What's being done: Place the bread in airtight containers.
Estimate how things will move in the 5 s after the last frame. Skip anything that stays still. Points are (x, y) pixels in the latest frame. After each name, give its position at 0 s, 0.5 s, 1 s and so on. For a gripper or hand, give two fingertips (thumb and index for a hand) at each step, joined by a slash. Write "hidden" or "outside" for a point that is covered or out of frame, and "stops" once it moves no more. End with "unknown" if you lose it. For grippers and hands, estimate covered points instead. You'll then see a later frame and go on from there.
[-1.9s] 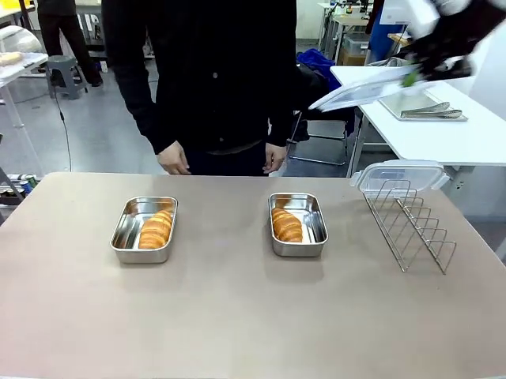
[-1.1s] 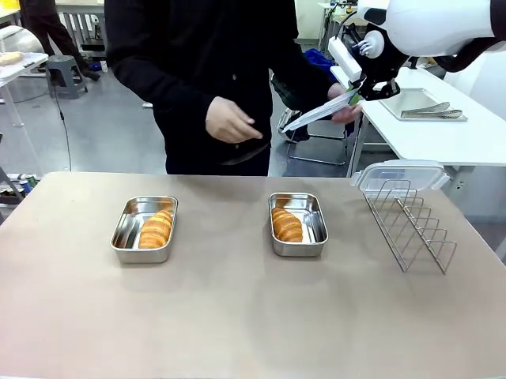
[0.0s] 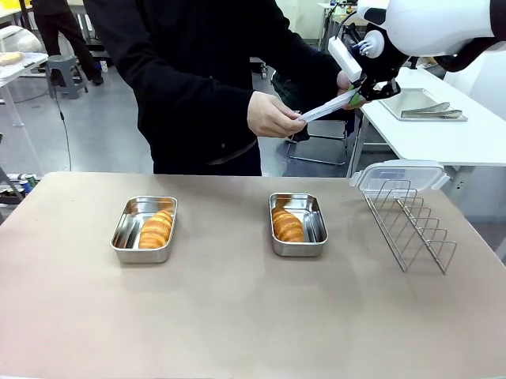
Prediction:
clear plastic snap lid: (325, 108) (325, 107) (323, 110) (270, 127) (204, 159) (156, 203) (144, 221) stops
human hand on the left: (300, 116)/(305, 124) (300, 115)/(304, 122) (295, 121)/(300, 128) (246, 134)/(247, 145) (183, 154)/(173, 162) (136, 189)/(120, 198) (123, 208)/(108, 217) (123, 210)/(108, 219) (125, 210)/(108, 218) (125, 212)/(114, 220) (133, 205)/(115, 216)
human hand on the right: (341, 92)/(343, 107) (338, 92)/(342, 107) (340, 95)/(341, 108) (294, 121)/(288, 127) (230, 153)/(234, 161) (184, 192)/(197, 203) (174, 209)/(186, 221) (175, 211)/(185, 222) (173, 210)/(180, 222) (172, 213)/(178, 227) (172, 213)/(179, 227)
robot's right gripper: (347, 99)/(350, 104) (346, 99)/(350, 103) (342, 88)/(358, 112) (363, 65)/(372, 93) (443, 70)/(444, 89) (470, 125)/(471, 142) (470, 124)/(471, 141) (470, 125)/(472, 142) (470, 125)/(472, 142) (470, 125)/(472, 143) (441, 127)/(440, 147)

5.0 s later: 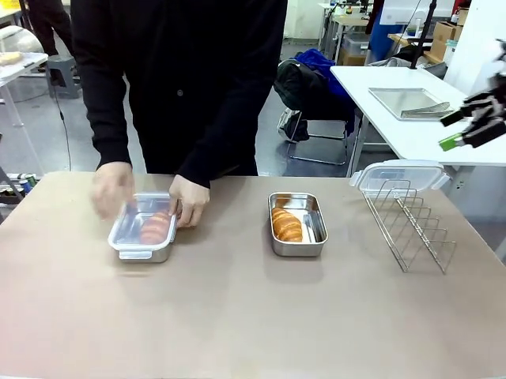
clear plastic snap lid: (400, 178) (400, 178) (400, 178) (400, 178) (401, 177) (406, 164) (416, 114) (401, 88) (356, 118) stops
human hand on the left: (133, 205)/(115, 216) (135, 200)/(130, 207) (137, 197)/(142, 199) (136, 198)/(143, 201) (160, 172)/(166, 178) (169, 165)/(169, 171) (166, 172)/(162, 177) (180, 172)/(175, 177) (215, 169)/(211, 174) (262, 151)/(262, 158) (309, 133)/(313, 142)
human hand on the right: (172, 213)/(179, 227) (150, 225)/(156, 242) (132, 234)/(136, 254) (132, 223)/(132, 238) (218, 184)/(217, 193) (281, 168)/(278, 174) (280, 165)/(278, 171) (279, 163)/(278, 169) (293, 161)/(291, 168) (326, 134)/(325, 145) (358, 108)/(360, 122)
robot's right gripper: (441, 127)/(440, 147) (415, 148)/(419, 170) (406, 159)/(415, 182) (401, 172)/(403, 177) (403, 170)/(404, 175) (406, 167)/(408, 170) (432, 95)/(433, 99) (415, 75)/(416, 79) (369, 113)/(370, 117) stops

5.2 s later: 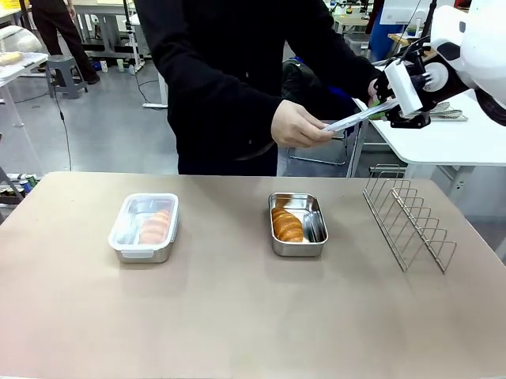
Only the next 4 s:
clear plastic snap lid: (359, 117) (359, 117) (360, 116) (311, 140) (300, 187) (299, 215) (299, 219) stops
human hand on the left: (328, 126)/(333, 135) (329, 126)/(334, 135) (330, 125)/(334, 133) (299, 145)/(303, 158) (280, 182)/(273, 199) (274, 204)/(261, 221) (275, 209)/(265, 225) (289, 213)/(282, 235) (314, 218)/(306, 251)
human hand on the right: (372, 98)/(374, 113) (367, 102)/(374, 112) (370, 102)/(379, 110) (329, 135)/(337, 145) (319, 177)/(334, 186) (318, 202)/(333, 209) (318, 207)/(328, 216) (309, 198)/(318, 208) (295, 183)/(304, 193)
robot's right gripper: (367, 114)/(369, 118) (367, 113)/(369, 118) (367, 94)/(381, 130) (413, 61)/(412, 94) outside outside outside stops

